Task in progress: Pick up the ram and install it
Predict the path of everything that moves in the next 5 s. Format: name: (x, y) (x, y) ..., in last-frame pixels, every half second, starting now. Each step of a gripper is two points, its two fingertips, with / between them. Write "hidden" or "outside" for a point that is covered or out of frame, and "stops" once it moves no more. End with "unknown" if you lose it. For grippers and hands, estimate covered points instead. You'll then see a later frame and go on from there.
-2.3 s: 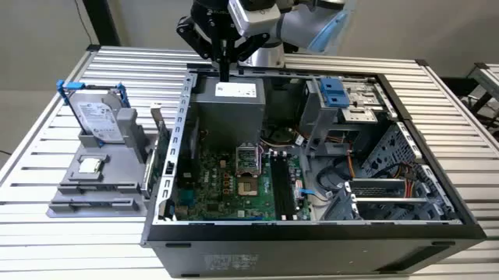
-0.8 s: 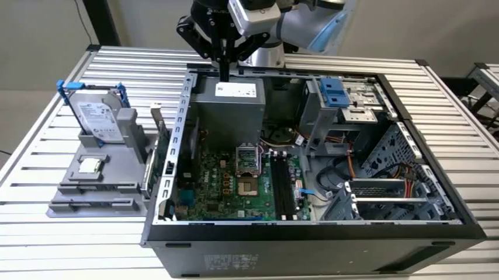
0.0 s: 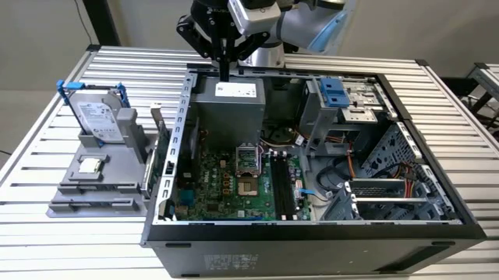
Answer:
gripper: (225, 77)/(225, 77) (225, 77)/(225, 77) (222, 77)/(222, 77) (220, 77)/(220, 77) (216, 77)/(216, 77) (211, 77)/(211, 77) (207, 76)/(207, 76) (203, 76)/(203, 76) (200, 76)/(200, 76) (195, 76)/(195, 76) (190, 76)/(190, 76)

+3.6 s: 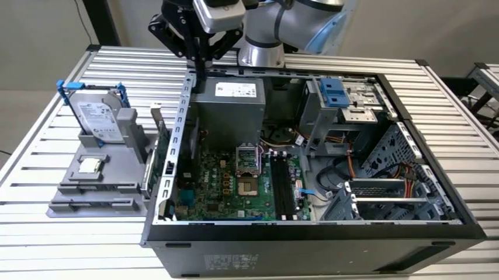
gripper: (203, 76)/(203, 76) (199, 76)/(199, 76) (195, 76)/(195, 76) (189, 76)/(189, 76) (183, 76)/(183, 76) (179, 75)/(179, 75) (174, 75)/(174, 75) (170, 75)/(170, 75) (165, 75)/(165, 75) (161, 75)/(161, 75) (156, 75)/(156, 75)

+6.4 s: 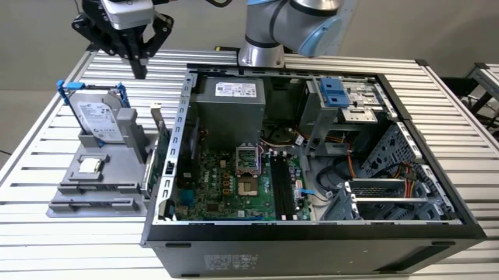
gripper: (142, 74)/(142, 74) (136, 74)/(136, 74) (131, 74)/(131, 74) (125, 73)/(125, 73) (119, 73)/(119, 73) (113, 73)/(113, 73) (107, 73)/(107, 73) (101, 73)/(101, 73) (95, 72)/(95, 72) (89, 72)/(89, 72) (84, 72)/(84, 72)

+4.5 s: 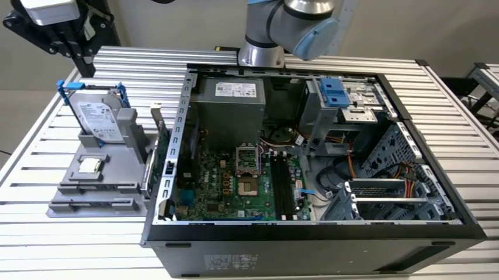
gripper: (89, 72)/(89, 72) (84, 72)/(84, 72) (77, 72)/(77, 72) (71, 72)/(71, 72) (65, 71)/(65, 71) (60, 71)/(60, 71) (59, 71)/(59, 71) (59, 71)/(59, 71) (58, 72)/(58, 72) (57, 74)/(57, 74) (55, 76)/(55, 76)

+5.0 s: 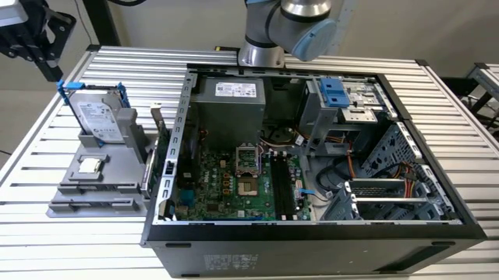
gripper: (55, 76)/(55, 76) (54, 77)/(54, 77) (53, 79)/(53, 79) (52, 81)/(52, 81) (50, 84)/(50, 84) (48, 87)/(48, 87) (46, 91)/(46, 91) (44, 94)/(44, 94) (42, 98)/(42, 98) (40, 101)/(40, 101) (37, 105)/(37, 105)

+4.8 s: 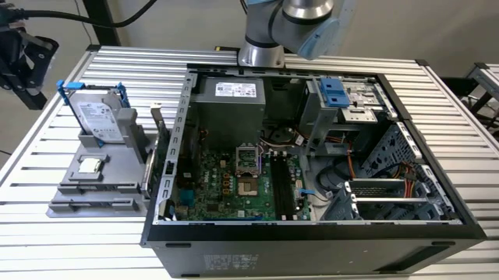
gripper: (38, 104)/(38, 104) (36, 108)/(36, 108) (34, 112)/(34, 112) (31, 116)/(31, 116) (30, 119)/(30, 119) stops

